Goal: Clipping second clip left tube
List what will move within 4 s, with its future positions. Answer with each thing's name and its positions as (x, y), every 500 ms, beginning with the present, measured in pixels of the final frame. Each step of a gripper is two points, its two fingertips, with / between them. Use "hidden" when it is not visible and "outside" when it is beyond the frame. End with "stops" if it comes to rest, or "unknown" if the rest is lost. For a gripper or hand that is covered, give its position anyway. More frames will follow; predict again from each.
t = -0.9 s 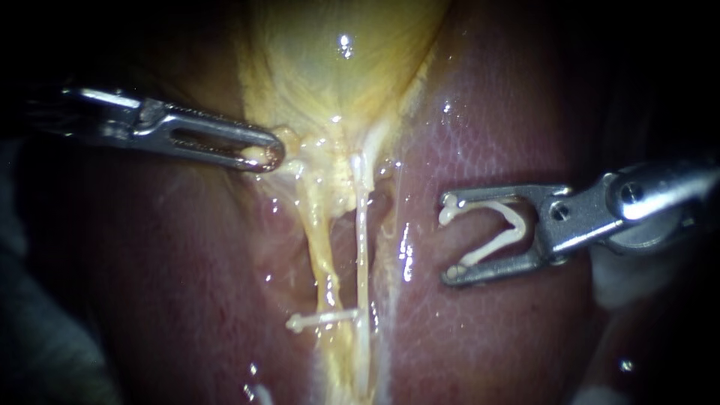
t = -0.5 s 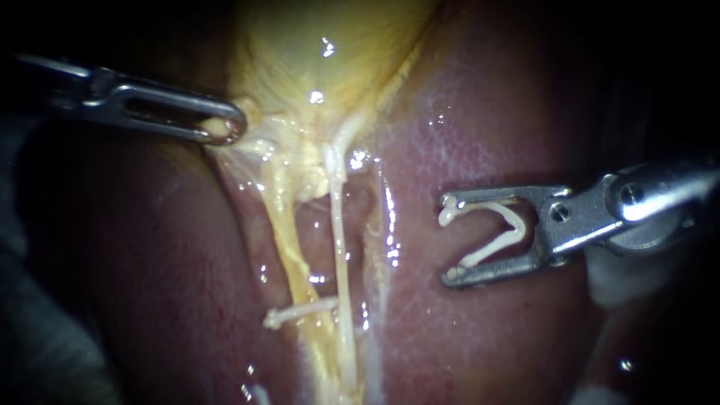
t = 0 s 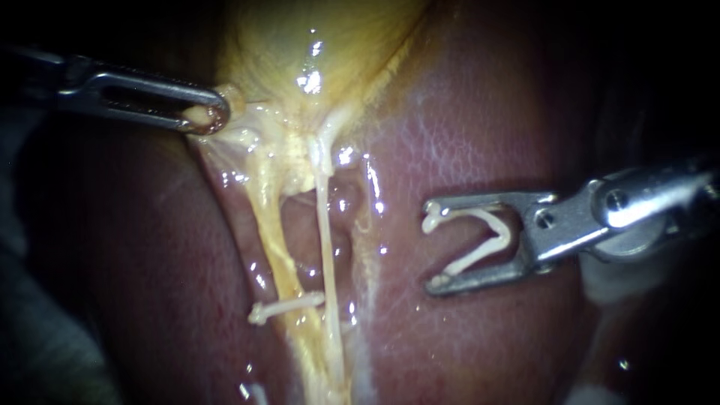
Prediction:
white plastic clip: (469, 242) (398, 269) (366, 270) (340, 272) (323, 275) (297, 278) (280, 288) stops
right gripper: (425, 206)/(428, 289) (356, 240)/(357, 322) (329, 242)/(326, 317) (307, 245)/(301, 313) (292, 246)/(285, 312) (261, 249)/(251, 315) (243, 267)/(242, 327) (236, 281)/(236, 316) (237, 288)/(238, 305)

